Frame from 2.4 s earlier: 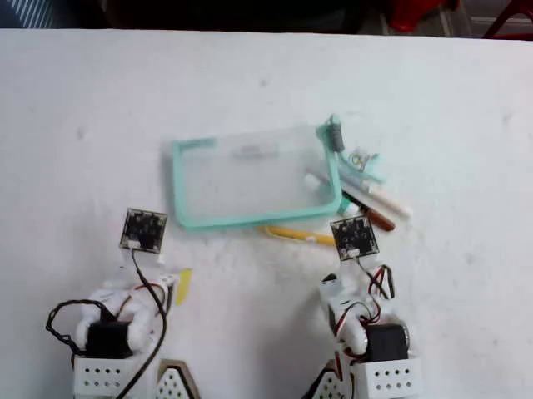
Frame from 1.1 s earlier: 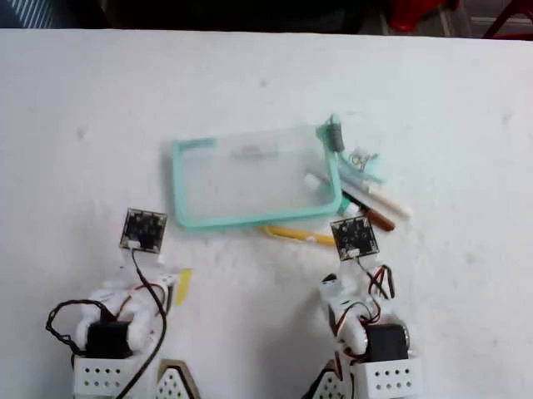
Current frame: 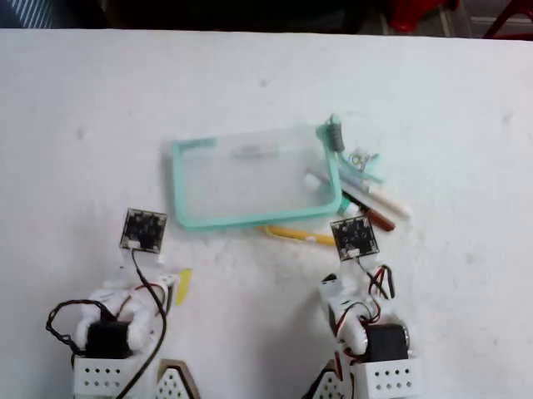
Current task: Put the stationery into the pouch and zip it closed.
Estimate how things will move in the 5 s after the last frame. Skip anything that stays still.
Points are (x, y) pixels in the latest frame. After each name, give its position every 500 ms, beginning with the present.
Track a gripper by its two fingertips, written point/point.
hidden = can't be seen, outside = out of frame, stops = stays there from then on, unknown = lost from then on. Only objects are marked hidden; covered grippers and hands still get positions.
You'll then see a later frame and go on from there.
left gripper: (150, 264)/(190, 269) (154, 264)/(193, 270) (154, 264)/(193, 270) (154, 264)/(193, 270) (146, 241)/(193, 248) (143, 227)/(191, 235) (146, 215)/(191, 225) (157, 195)/(203, 207) (163, 183)/(208, 195) (160, 186)/(202, 196) (160, 190)/(202, 200)
right gripper: (334, 274)/(366, 266) (334, 274)/(366, 266) (334, 274)/(366, 266) (334, 274)/(366, 266) (314, 236)/(362, 223) (317, 221)/(371, 209) (333, 222)/(388, 214) (343, 219)/(398, 214) (350, 217)/(406, 212) (351, 215)/(407, 209) (346, 220)/(402, 209)

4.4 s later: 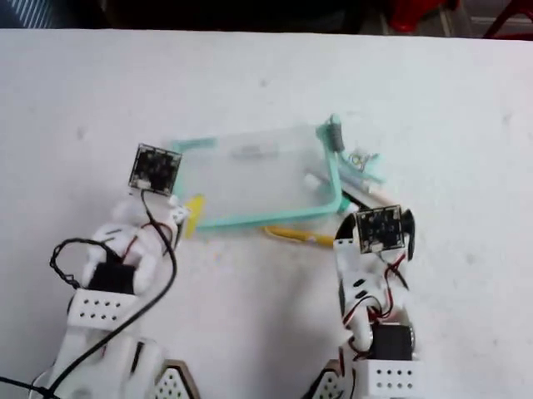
translucent pouch with teal trim: (257, 177) (257, 177) (257, 177) (257, 177) (257, 177) (256, 177) (255, 178) (254, 177) (252, 174) (244, 165) (222, 167)
left gripper: (160, 185)/(202, 195) (160, 190)/(202, 199) (158, 192)/(200, 201) (149, 187)/(195, 195) (143, 184)/(192, 190) (143, 184)/(192, 190) (143, 184)/(192, 190) (143, 184)/(192, 190) (143, 184)/(192, 190) (141, 184)/(190, 190) (126, 188)/(180, 195)
right gripper: (352, 214)/(408, 209) (347, 219)/(403, 209) (341, 215)/(396, 200) (337, 170)/(379, 158) (332, 140)/(365, 131) (327, 134)/(354, 129) (328, 136)/(347, 133) (329, 132)/(342, 129) (327, 121)/(340, 118) (306, 94)/(320, 90) (245, 109)/(259, 101)

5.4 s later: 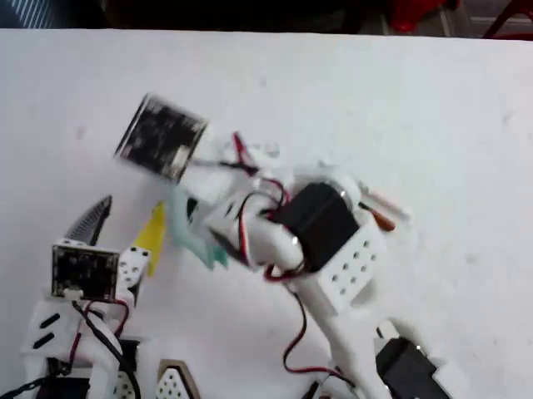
translucent pouch with teal trim: (204, 201) (204, 220) (223, 213) (240, 206) (254, 199) (268, 191) (206, 195) (219, 166) (198, 165) (189, 193) (202, 228)
left gripper: (111, 196)/(162, 201) (73, 209)/(129, 215) (88, 224)/(142, 237) (100, 236)/(155, 255) (105, 234)/(166, 257) (110, 231)/(177, 259) (110, 220)/(181, 247) (110, 220)/(182, 245) (109, 220)/(182, 245) (97, 222)/(170, 242) (78, 225)/(151, 242)
right gripper: (188, 198)/(200, 184) (228, 216)/(232, 202) (261, 195)/(269, 182) (284, 173)/(295, 162) (265, 150)/(278, 139) (247, 127)/(261, 116) (233, 139)/(247, 129) (223, 87)/(237, 79) (194, 116)/(206, 105) (190, 187)/(198, 173) (219, 253)/(226, 238)

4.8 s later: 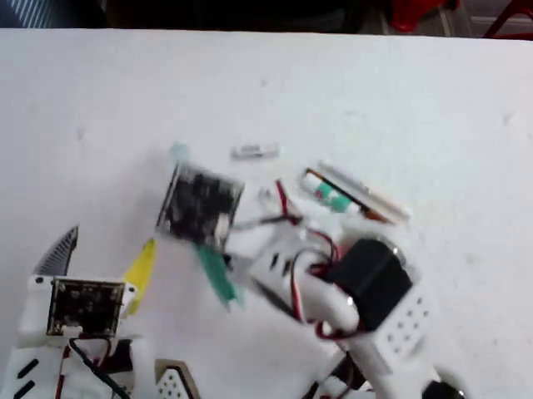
translucent pouch with teal trim: (202, 226) (202, 231) (206, 238) (211, 245) (215, 248) (219, 233) (222, 218) (221, 203) (217, 188) (215, 197) (214, 201)
left gripper: (78, 225)/(152, 239) (77, 224)/(149, 248) (116, 222)/(175, 260) (156, 221)/(201, 271) (189, 219)/(224, 279) (193, 213)/(231, 266) (197, 208)/(239, 254) (199, 201)/(238, 242) (202, 193)/(232, 229) (198, 201)/(221, 226) (196, 204)/(217, 222)
right gripper: (212, 244)/(218, 229) (231, 267)/(236, 252) (240, 271)/(245, 255) (249, 275)/(254, 258) (254, 272)/(258, 254) (239, 240)/(245, 223) (224, 207)/(233, 193) (216, 186)/(225, 172) (212, 173)/(221, 159) (195, 195)/(203, 180) (188, 198)/(197, 184)

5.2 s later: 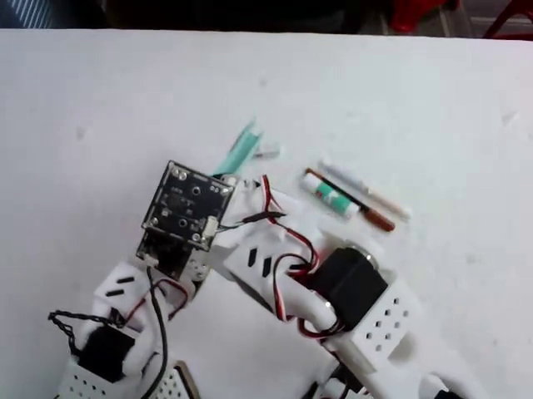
translucent pouch with teal trim: (214, 201) (214, 202) (212, 203) (207, 208) (201, 215) (199, 216) (200, 215) (200, 214) (202, 212) (193, 203) (187, 198)
left gripper: (196, 204)/(217, 221) (195, 204)/(217, 215) (194, 207)/(227, 217) (189, 209)/(222, 217) (183, 209)/(205, 213) (183, 209)/(204, 212) (183, 209)/(203, 212) (183, 209)/(203, 212) (186, 206)/(204, 209) (175, 199)/(193, 201) (166, 197)/(187, 197)
right gripper: (188, 195)/(197, 180) (210, 161)/(222, 150) (218, 146)/(232, 135) (211, 150)/(224, 139) (207, 153)/(219, 142) (224, 138)/(237, 128) (234, 129)/(248, 119) (246, 121)/(259, 112) (246, 135)/(283, 101) (272, 189)/(306, 147) (302, 240)/(319, 208)

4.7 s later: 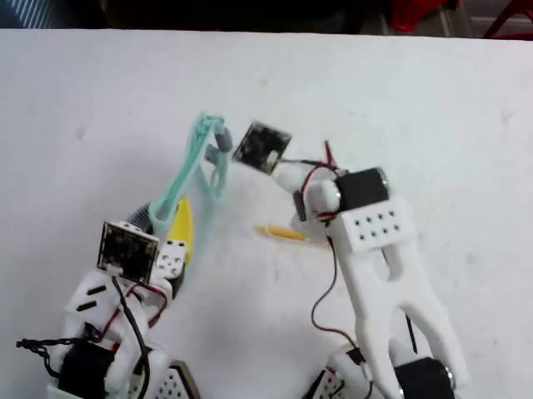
translucent pouch with teal trim: (187, 198) (191, 199) (203, 201) (192, 198) (190, 198) (190, 198) (193, 197) (201, 197) (204, 198) stops
yellow pen: (311, 238) (311, 238) (311, 237) (311, 236) (311, 235) (311, 235) (312, 231) (305, 199) (248, 108) (169, 108) (164, 129)
left gripper: (167, 196)/(185, 197) (168, 197)/(194, 199) (176, 198)/(214, 206) (167, 200)/(191, 201) (165, 200)/(187, 199) (165, 200)/(187, 199) (168, 200)/(195, 200) (176, 199)/(211, 203) (178, 198)/(220, 206) stops
right gripper: (291, 216)/(313, 181) (306, 248)/(321, 218) (309, 247)/(320, 225) (309, 241)/(316, 229) (309, 240)/(315, 230) (309, 240)/(315, 230) (310, 236)/(317, 227) (301, 207)/(311, 198) (241, 129)/(259, 118) (166, 129)/(183, 120) (161, 148)/(177, 139)

